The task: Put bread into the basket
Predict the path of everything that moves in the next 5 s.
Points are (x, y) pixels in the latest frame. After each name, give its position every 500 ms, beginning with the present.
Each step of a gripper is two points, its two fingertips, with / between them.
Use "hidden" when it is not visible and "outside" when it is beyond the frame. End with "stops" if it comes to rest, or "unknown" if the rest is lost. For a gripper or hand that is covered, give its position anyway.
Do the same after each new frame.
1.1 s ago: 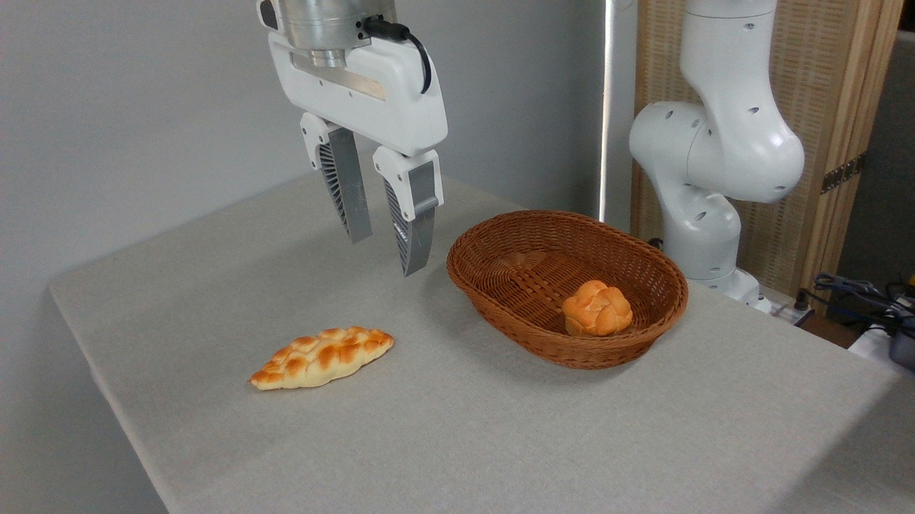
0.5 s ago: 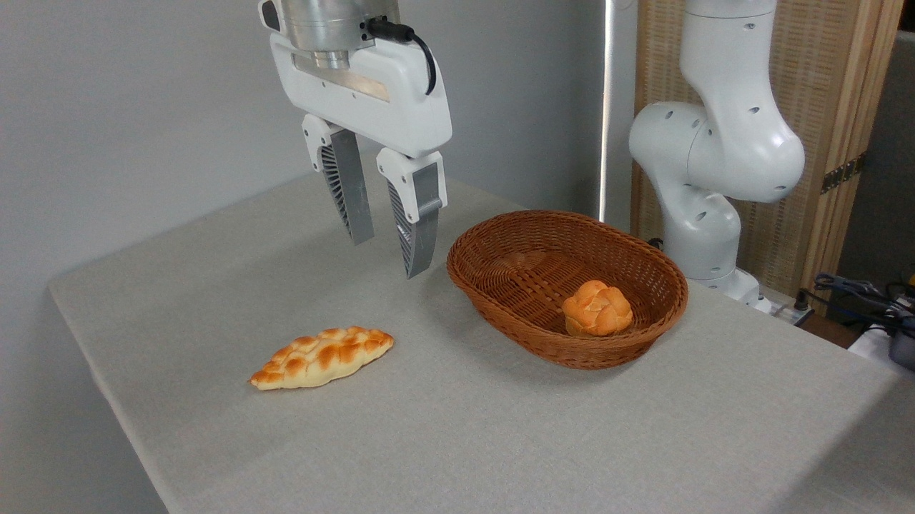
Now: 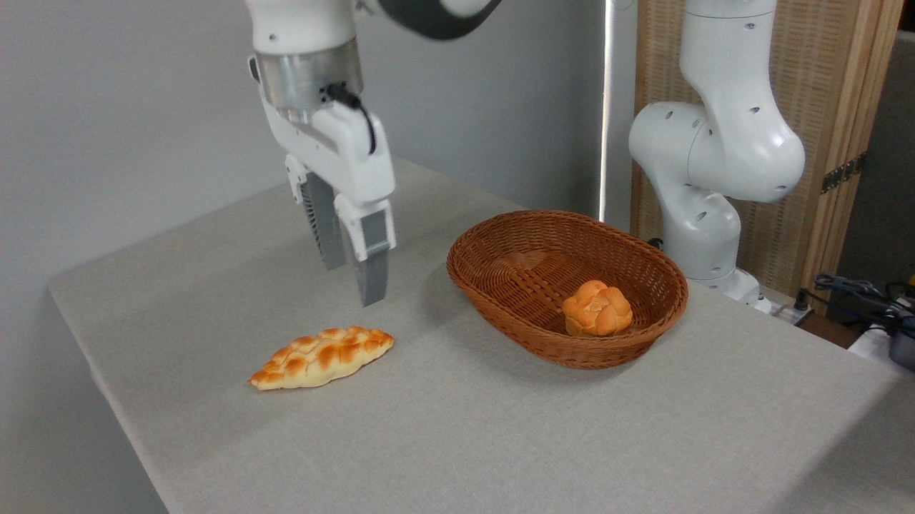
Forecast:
long braided bread: (323, 357) (323, 357) (323, 357) (323, 357) (322, 358) (324, 358) (319, 346) (387, 268) (470, 229) (526, 243) (540, 251)
robot gripper: (335, 267)/(372, 303) (326, 310)/(351, 348) (321, 326)/(342, 364) (318, 335)/(339, 372) (318, 343)/(337, 379) (324, 352)/(339, 380) (322, 344)/(335, 367) (389, 262)/(404, 283) (468, 220)/(486, 240) (521, 233)/(542, 252) (534, 244)/(558, 262)

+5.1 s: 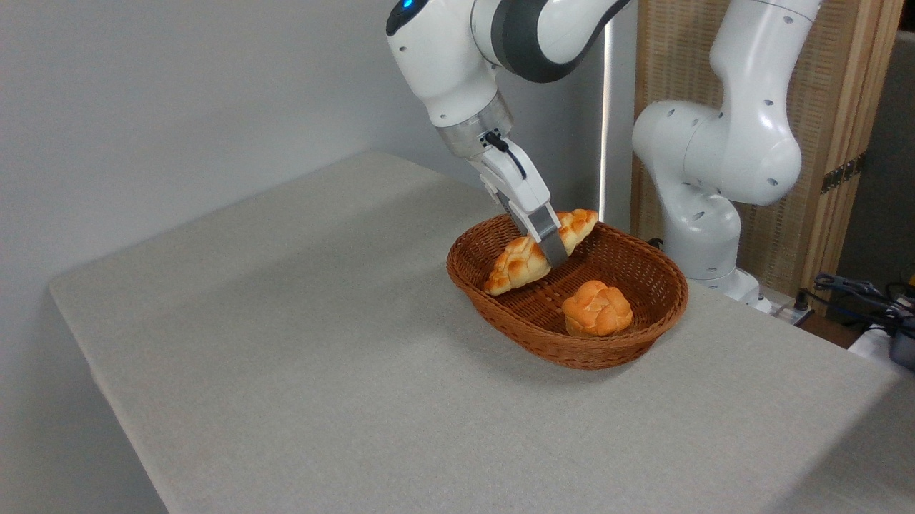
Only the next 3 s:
long braided bread: (540, 253) (518, 240) (542, 278) stops
robot gripper: (535, 246)/(559, 264) (509, 234)/(533, 253) (505, 230)/(536, 256) (419, 216)/(456, 248) (359, 214)/(402, 248) (345, 227)/(395, 260) (357, 228)/(409, 261)

